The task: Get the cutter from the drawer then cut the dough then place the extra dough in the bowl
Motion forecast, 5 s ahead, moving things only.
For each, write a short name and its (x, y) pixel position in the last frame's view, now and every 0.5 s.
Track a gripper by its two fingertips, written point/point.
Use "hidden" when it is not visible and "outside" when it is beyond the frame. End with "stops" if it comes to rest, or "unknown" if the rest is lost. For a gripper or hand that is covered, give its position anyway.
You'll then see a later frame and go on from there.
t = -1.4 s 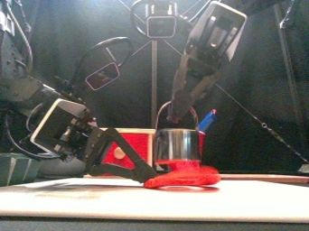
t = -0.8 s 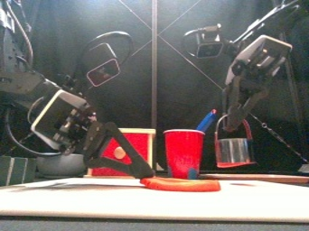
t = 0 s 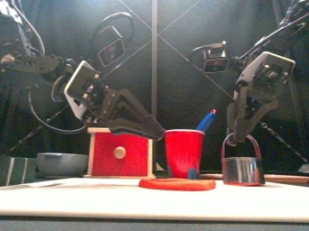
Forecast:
red dough ring: (177, 184) (177, 184) (177, 184) (176, 175) (175, 160) (158, 143) (114, 125) (77, 112) (74, 128) (71, 144) (69, 153)
left gripper: (160, 139)/(164, 132) (168, 158)/(169, 153) (177, 176)/(174, 173) (180, 168)/(175, 166) (178, 141)/(174, 139) (160, 119)/(158, 118) (116, 107)/(116, 105) (79, 99)/(81, 96) (75, 109)/(80, 103) (71, 119)/(78, 111) (69, 125)/(77, 116)
right gripper: (234, 144)/(229, 143) (226, 138)/(221, 137) (218, 132)/(214, 130) (215, 129)/(211, 127) (216, 130)/(212, 128) (216, 129)/(212, 127) (215, 128)/(210, 126) stops

